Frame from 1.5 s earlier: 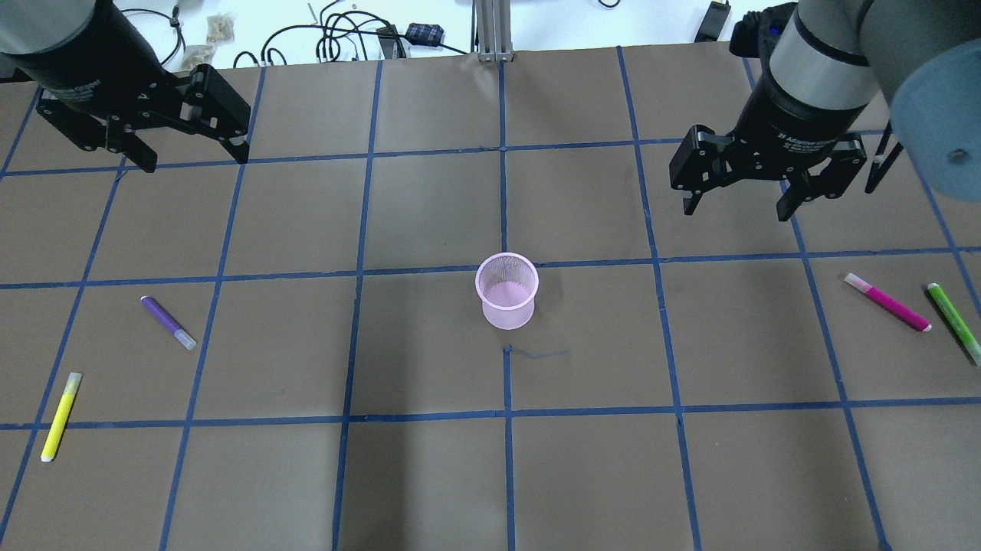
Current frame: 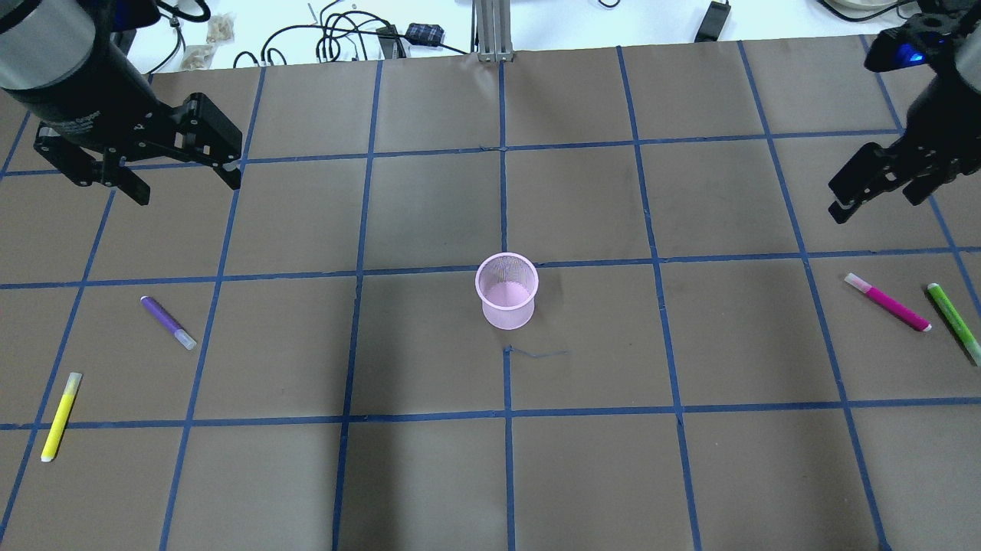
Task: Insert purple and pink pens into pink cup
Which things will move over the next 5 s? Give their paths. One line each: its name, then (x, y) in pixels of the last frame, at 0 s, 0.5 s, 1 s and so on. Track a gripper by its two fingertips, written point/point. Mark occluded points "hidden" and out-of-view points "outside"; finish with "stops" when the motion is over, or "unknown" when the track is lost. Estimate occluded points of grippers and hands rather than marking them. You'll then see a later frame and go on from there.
pink pen: (888, 302) (888, 302) (888, 302) (888, 302) (888, 302) (888, 302) (889, 303) (890, 304) (915, 282) (893, 210) (787, 172)
robot's left gripper: (150, 200)/(234, 185) (111, 264)/(182, 234) (95, 314)/(154, 276) (86, 331)/(138, 292) (100, 331)/(148, 291) (116, 338)/(160, 298) (128, 339)/(168, 298) (131, 338)/(170, 299) (134, 335)/(170, 298) (138, 332)/(169, 300) (147, 321)/(161, 307)
robot's right gripper: (838, 216)/(908, 199) (911, 239)/(958, 205) (936, 273)/(964, 230) (923, 316)/(944, 271) (909, 326)/(928, 282) (908, 329)/(925, 291) (910, 329)/(921, 304) (920, 325)/(923, 317) (949, 301)/(953, 293) (937, 227)/(941, 218) (829, 182)/(833, 173)

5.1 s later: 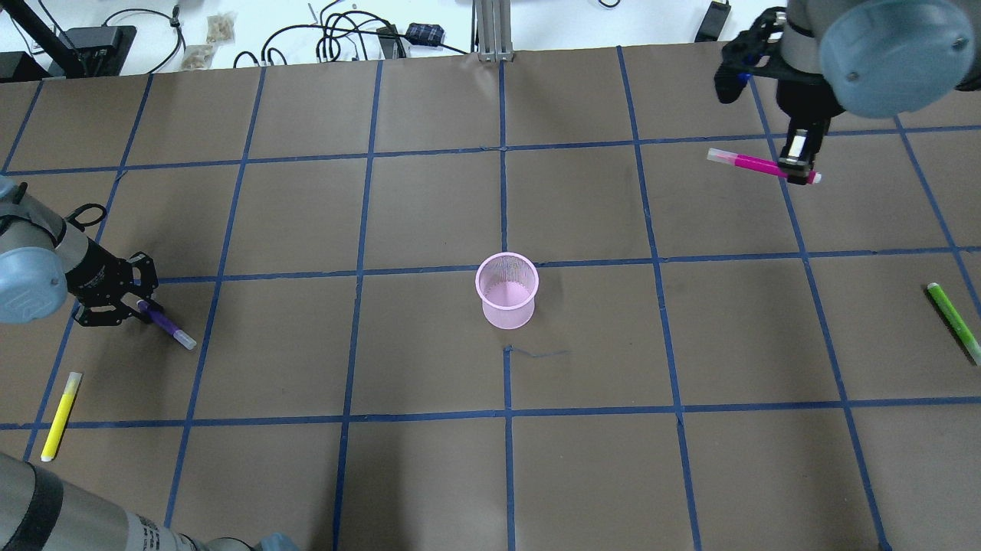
purple pen: (167, 323) (167, 323) (167, 323) (167, 323) (168, 322) (168, 322) (162, 311) (178, 293) (234, 266) (290, 240) (351, 246)
pink pen: (763, 165) (687, 199) (610, 233) (566, 255) (551, 266) (535, 277) (522, 286) (513, 291) (512, 292) (511, 292) hidden
robot's left gripper: (147, 318)/(159, 305) (140, 300)/(150, 290) (139, 307)/(152, 295) (140, 318)/(162, 297) (146, 319)/(165, 301) (153, 314)/(161, 307) (148, 306)/(156, 299) (143, 286)/(152, 278) (176, 249)/(185, 241) (262, 226)/(271, 217) (353, 227)/(361, 218)
robot's right gripper: (798, 181)/(802, 172) (697, 205)/(702, 195) (632, 241)/(635, 229) (587, 271)/(588, 259) (567, 287)/(568, 276) (560, 283)/(561, 272) (536, 282)/(538, 253) (560, 270)/(567, 212) (680, 204)/(717, 146) (724, 183)/(790, 149) (688, 184)/(763, 175)

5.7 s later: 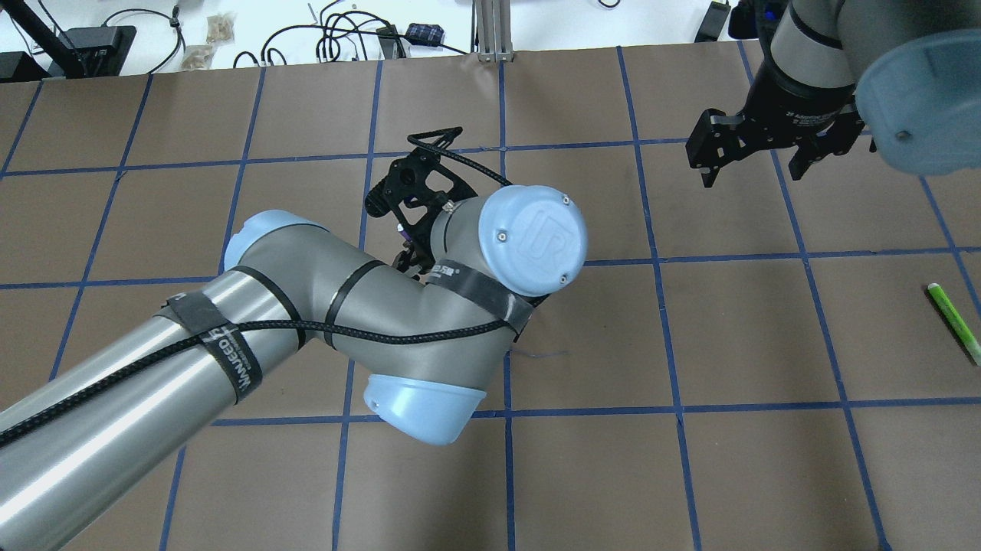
purple pen: (431, 259) (465, 268) (473, 260) (481, 254) (483, 255) (484, 260) (491, 270) (497, 280) stops
robot's left gripper: (412, 245)/(421, 236) (445, 249)/(455, 241) (454, 247)/(464, 240) (469, 234)/(479, 226) (468, 237)/(478, 230) (469, 240)/(478, 233) (471, 241)/(480, 234) (454, 251)/(494, 221) (445, 249)/(501, 219) (416, 258)/(480, 244) (344, 223)/(414, 215)
robot's right gripper: (709, 180)/(789, 174) (707, 180)/(789, 177) (694, 193)/(776, 194) (690, 197)/(770, 199) (688, 200)/(769, 201) (689, 199)/(769, 201) (690, 199)/(770, 201) (690, 199)/(770, 201) (692, 198)/(773, 199) stops

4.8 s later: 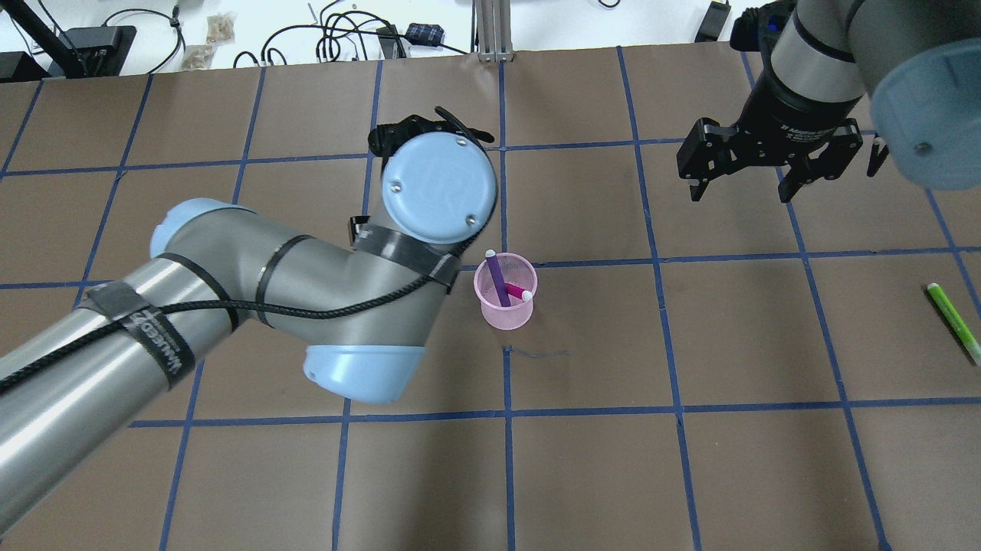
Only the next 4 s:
robot's left gripper: (377, 234)/(445, 226) (268, 196)/(345, 183) (191, 159)/(279, 142) (181, 160)/(266, 160) (187, 162)/(268, 150) (162, 151)/(252, 146) (167, 140)/(255, 140) (179, 141)/(264, 138) (178, 150)/(264, 146)

